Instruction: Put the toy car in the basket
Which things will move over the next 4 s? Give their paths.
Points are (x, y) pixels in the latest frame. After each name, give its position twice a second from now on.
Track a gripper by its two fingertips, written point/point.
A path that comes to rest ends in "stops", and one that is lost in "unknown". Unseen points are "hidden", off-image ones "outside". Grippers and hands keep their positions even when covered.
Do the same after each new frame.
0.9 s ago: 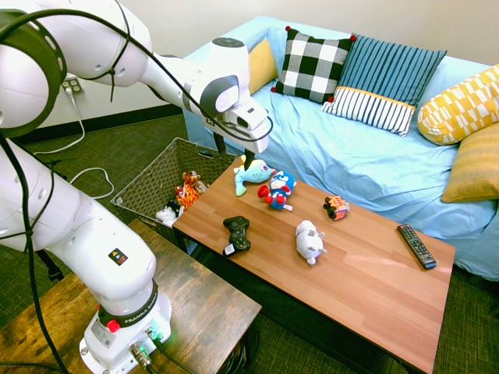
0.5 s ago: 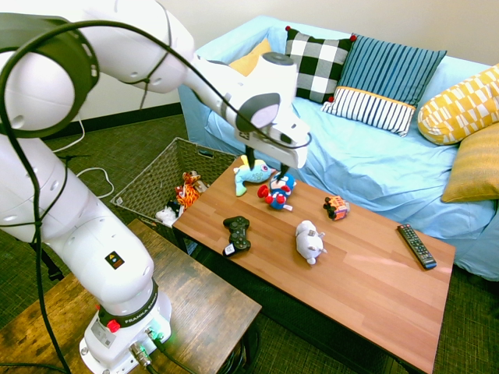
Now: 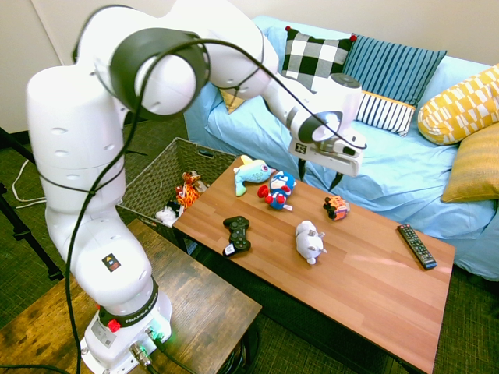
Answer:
orange toy car: (337, 207) (337, 207) (337, 207) (336, 206) (314, 192) (273, 167) (232, 143) (164, 141) (168, 176)
gripper: (332, 189)/(307, 180) (351, 197)/(328, 193) (349, 201)/(326, 198) (348, 207)/(326, 204) (345, 205)/(327, 202) (339, 174)/(322, 173) (257, 133)/(241, 135) (142, 141)/(125, 147) (162, 126)/(143, 130)

